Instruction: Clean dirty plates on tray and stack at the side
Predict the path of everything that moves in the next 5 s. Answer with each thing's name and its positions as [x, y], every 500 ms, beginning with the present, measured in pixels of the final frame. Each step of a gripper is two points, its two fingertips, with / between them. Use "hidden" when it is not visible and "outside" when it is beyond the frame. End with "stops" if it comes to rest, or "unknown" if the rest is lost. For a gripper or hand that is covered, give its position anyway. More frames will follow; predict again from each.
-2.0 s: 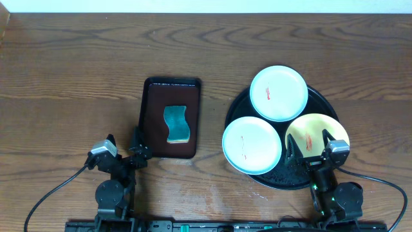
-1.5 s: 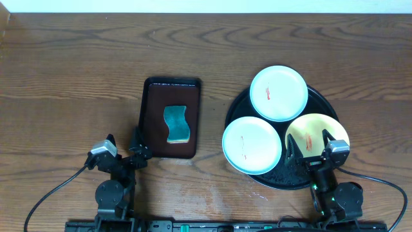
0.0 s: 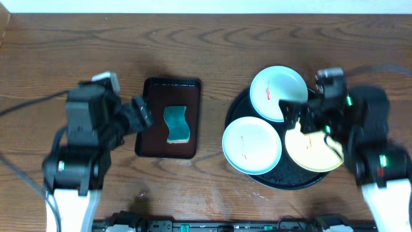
light blue plate: [252, 145] [252, 145] [252, 145] [252, 145] [252, 145] [252, 145] [251, 141] [250, 135] [251, 130] [256, 130] [256, 130]
pale green plate with red smear: [279, 93] [279, 93] [279, 93] [279, 93] [279, 93] [279, 93] [281, 93] [285, 91] [291, 90] [297, 90] [297, 90]
robot's left gripper: [119, 109]/[147, 100] [145, 116]/[168, 110] [171, 130]/[182, 128] [171, 129]/[179, 127] [169, 118]/[180, 115] [166, 119]/[179, 117] [159, 123]/[175, 120] [158, 123]/[177, 121] [160, 122]/[181, 118] [170, 127]/[179, 125] [174, 127]/[175, 127]
robot's right gripper: [281, 101]/[314, 96] [269, 109]/[298, 108] [269, 110]/[296, 109] [269, 111]/[296, 110] [269, 116]/[297, 117] [271, 126]/[293, 127] [268, 131]/[283, 131] [274, 134]/[274, 134] [280, 130]/[280, 130] [284, 128]/[284, 128] [284, 128]/[284, 128]

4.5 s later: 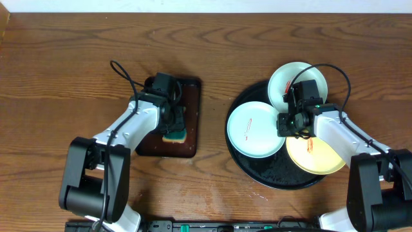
green and yellow sponge: [174, 127] [176, 124] [221, 108] [251, 128] [248, 129] [253, 127] [250, 132] [250, 135] [258, 135] [254, 130] [227, 109]
robot's left gripper: [170, 127]/[179, 125] [174, 127]/[175, 127] [224, 105]/[226, 105] [257, 130]/[259, 130] [234, 126]/[236, 126] [262, 127]/[264, 127] [258, 141]/[260, 141] [243, 132]/[245, 132] [270, 136]/[272, 136] [242, 125]/[244, 125] [223, 105]/[225, 105]

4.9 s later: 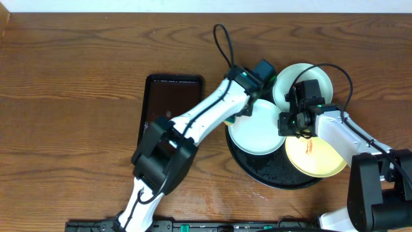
green and yellow sponge: [236, 111] [192, 100] [178, 112] [173, 117] stops
light blue plate: [257, 127] [257, 128] [267, 120] [269, 110] [261, 108] [256, 111] [257, 111] [257, 111] [257, 111] [254, 110] [312, 95]
robot's left gripper: [227, 106]/[229, 107] [183, 97]/[186, 97] [165, 112]/[176, 110] [148, 98]/[172, 93] [142, 98]/[173, 92] stops
robot's right gripper: [285, 128]/[285, 128] [284, 128]/[284, 128] [296, 118]/[296, 118] [297, 106]/[297, 106] [284, 104]/[284, 104] [278, 106]/[278, 106] [278, 106]/[278, 106] [278, 106]/[278, 106] [278, 106]/[278, 106] [277, 106]/[277, 106] [328, 97]/[328, 97]

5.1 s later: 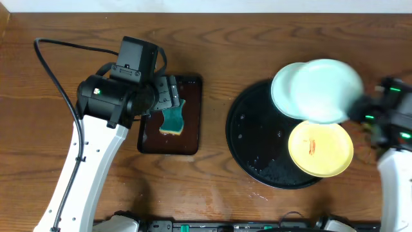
light blue plate: [326, 91] [348, 103] [369, 115] [377, 119] stops
pale green plate with red smear: [301, 90] [301, 90] [301, 90] [301, 90] [299, 89] [296, 82] [290, 63] stops
yellow plate: [321, 148] [321, 148] [321, 148] [320, 146] [320, 143] [307, 139] [275, 135] [270, 137] stops
robot's left gripper: [142, 98]/[173, 92] [142, 98]/[173, 92] [142, 98]/[173, 92] [142, 98]/[173, 92] [142, 98]/[173, 92] [142, 98]/[173, 92] [142, 98]/[173, 92] [143, 97]/[173, 91] [156, 124]/[177, 119] [172, 130]/[173, 130] [164, 114]/[180, 111]
robot's right gripper: [354, 101]/[354, 101] [409, 138]/[409, 138] [390, 107]/[398, 119] [349, 142]/[363, 152] [346, 160]/[346, 160] [338, 135]/[338, 135] [300, 133]/[300, 133] [297, 127]/[305, 128] [300, 120]/[308, 121] stops

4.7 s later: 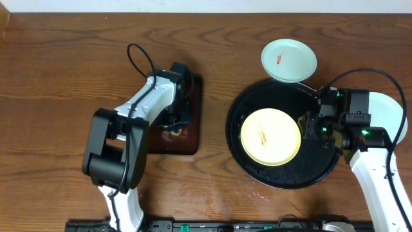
green and yellow sponge: [175, 121] [175, 119] [173, 122] [181, 113] [218, 107] [253, 114] [262, 127] [255, 128] [263, 134] [261, 137] [258, 137]
yellow plate: [270, 137] [270, 137] [270, 137] [270, 137] [267, 136] [264, 135] stops
robot's left gripper: [169, 130]/[175, 129] [167, 111]/[182, 109] [173, 119]/[174, 118] [175, 102]/[176, 102] [219, 101]/[221, 101] [253, 113]/[254, 113] [267, 133]/[268, 133] [240, 126]/[241, 126] [269, 128]/[270, 128] [263, 142]/[265, 142] [236, 117]/[237, 117]
robot's right gripper: [300, 120]/[308, 121] [299, 123]/[308, 124] [302, 124]/[314, 126] [303, 124]/[312, 126] [291, 137]/[291, 137] [291, 128]/[293, 128] [290, 130]/[290, 130] stops

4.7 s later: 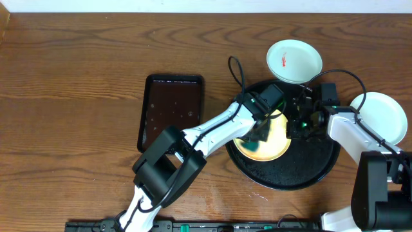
green and yellow sponge: [254, 135] [261, 139] [268, 142] [257, 135] [235, 123] [208, 123] [181, 123] [176, 122] stops
yellow plate: [262, 133] [262, 134] [263, 134] [262, 133] [263, 132] [271, 125] [279, 119] [273, 113] [265, 115] [260, 120] [262, 118]
robot's left gripper: [251, 134]/[252, 135] [243, 116]/[244, 116] [272, 143]/[273, 144] [249, 130]/[251, 130] [228, 112]/[229, 112] [178, 105]/[180, 105] [165, 114]/[179, 111] [158, 105]/[184, 98] stops
robot's right gripper: [289, 132]/[289, 132] [288, 132]/[288, 132] [289, 132]/[289, 132] [289, 132]/[289, 132] [288, 132]/[290, 133] [287, 131]/[287, 131] [308, 122]/[308, 122] [306, 112]/[306, 112] [295, 110]/[295, 110] [285, 113]/[285, 113] [287, 111]/[287, 111]

